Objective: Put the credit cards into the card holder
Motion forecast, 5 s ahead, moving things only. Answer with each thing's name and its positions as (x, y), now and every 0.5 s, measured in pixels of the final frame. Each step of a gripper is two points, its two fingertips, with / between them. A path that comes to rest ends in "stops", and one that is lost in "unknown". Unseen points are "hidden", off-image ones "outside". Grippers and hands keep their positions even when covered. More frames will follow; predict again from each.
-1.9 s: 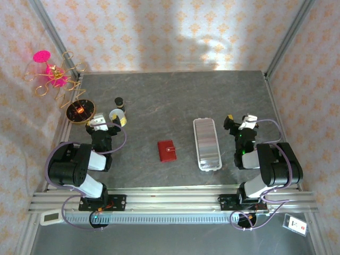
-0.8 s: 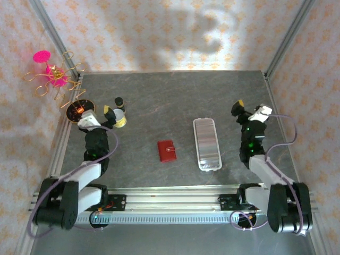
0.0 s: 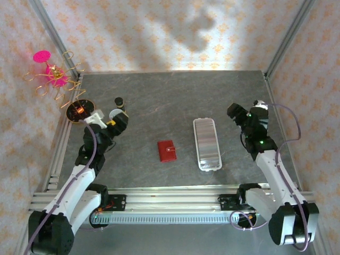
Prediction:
red card holder: (167, 151) (167, 151) (167, 151) (167, 151) (167, 151) (167, 151) (168, 151) (169, 151) (169, 150) (166, 143) (163, 137)
robot's left gripper: (114, 121)/(124, 113) (149, 143)/(154, 140) (152, 151)/(158, 148) (158, 155)/(163, 153) (157, 153)/(163, 151) (161, 155)/(165, 153) (161, 153)/(165, 150) (161, 154)/(165, 151) (166, 151)/(168, 150) (163, 143)/(164, 143) (157, 134)/(157, 134)
robot's right gripper: (233, 106)/(245, 114) (185, 132)/(188, 132) (171, 139)/(171, 139) (173, 141)/(173, 141) (175, 143)/(175, 143) (175, 143)/(175, 143) (176, 143)/(176, 143) (176, 143)/(176, 143) (176, 144)/(176, 144) (176, 137)/(177, 138) (166, 132)/(173, 133)

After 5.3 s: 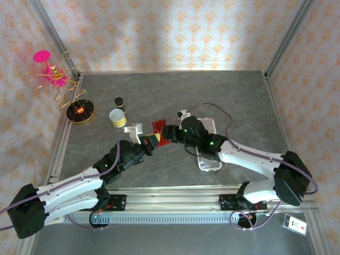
red card holder: (161, 133) (159, 133) (160, 134) (159, 137) (158, 138) (158, 139) (163, 148) (167, 154) (166, 152) stops
robot's left gripper: (158, 135)/(158, 135) (157, 135)/(157, 135) (157, 135)/(157, 135) (156, 137)/(156, 137) (156, 139)/(156, 139) (155, 140)/(155, 140) (160, 149)/(160, 149) (152, 150)/(160, 149) (153, 146)/(163, 144) (154, 147)/(161, 146) (149, 150)/(153, 148)
robot's right gripper: (163, 130)/(169, 130) (159, 130)/(168, 131) (158, 131)/(168, 132) (162, 133)/(167, 133) (164, 133)/(164, 133) (174, 137)/(174, 137) (177, 146)/(177, 146) (176, 147)/(176, 147) (173, 142)/(173, 142) (176, 144)/(176, 144) (183, 147)/(183, 147)

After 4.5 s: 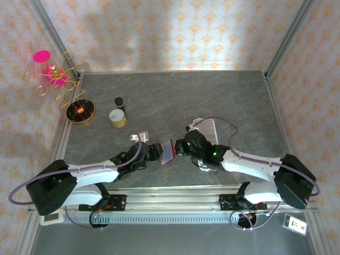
robot's left gripper: (154, 147)/(161, 146) (149, 150)/(153, 149) (147, 154)/(150, 153) (148, 154)/(151, 153) (149, 154)/(151, 153) (150, 154)/(151, 154) (151, 154)/(151, 154) (151, 154)/(151, 154) (151, 156)/(151, 156) stops
robot's right gripper: (176, 144)/(176, 144) (183, 147)/(183, 147) (184, 148)/(188, 149) (169, 141)/(175, 142) (164, 155)/(171, 154) (166, 155)/(173, 155) (167, 154)/(175, 154) (167, 155)/(175, 154) (158, 154)/(167, 155) (153, 153)/(161, 155) (153, 151)/(160, 153)

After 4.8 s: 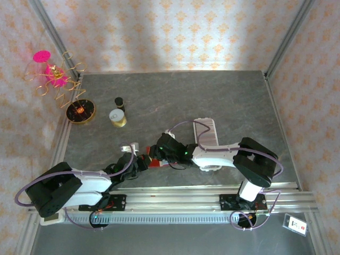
robot's left gripper: (150, 157)/(150, 157) (150, 157)/(150, 157) (150, 157)/(150, 157) (150, 157)/(150, 157) (150, 158)/(150, 158) (148, 158)/(150, 157) (142, 153)/(144, 152) (135, 153)/(136, 153) (132, 153)/(134, 151) (134, 152)/(139, 149) (141, 150)/(149, 148)
robot's right gripper: (151, 152)/(159, 153) (161, 152)/(170, 154) (165, 155)/(175, 156) (159, 155)/(169, 157) (151, 154)/(160, 156) (150, 154)/(159, 157) (148, 154)/(156, 156) (144, 154)/(153, 157) (134, 149)/(143, 152) (140, 132)/(151, 131) (173, 140)/(183, 127)

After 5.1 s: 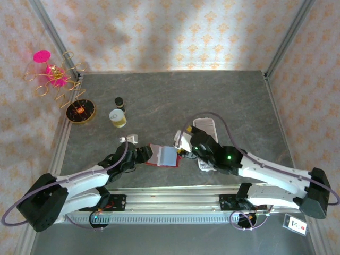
robot's left gripper: (143, 151)/(151, 149) (149, 152)/(154, 151) (151, 159)/(155, 158) (144, 156)/(150, 155) (142, 152)/(147, 151) (144, 152)/(147, 151) stops
robot's right gripper: (180, 146)/(188, 130) (204, 152)/(206, 137) (211, 157)/(211, 143) (210, 158)/(209, 143) (206, 161)/(206, 144) (208, 162)/(208, 147) (208, 159)/(208, 149) (209, 158)/(208, 154) stops

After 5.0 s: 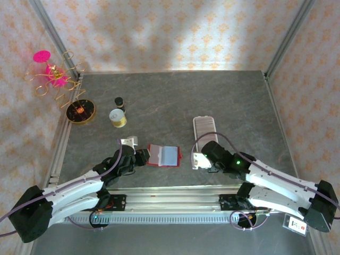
grey credit card: hidden hidden (183, 133) (170, 144) (165, 153) stops
robot's right gripper: (208, 155)/(208, 155) (207, 155)/(207, 155) (194, 140)/(194, 140) (174, 140)/(174, 140) (169, 151)/(169, 151) (170, 152)/(170, 152) stops

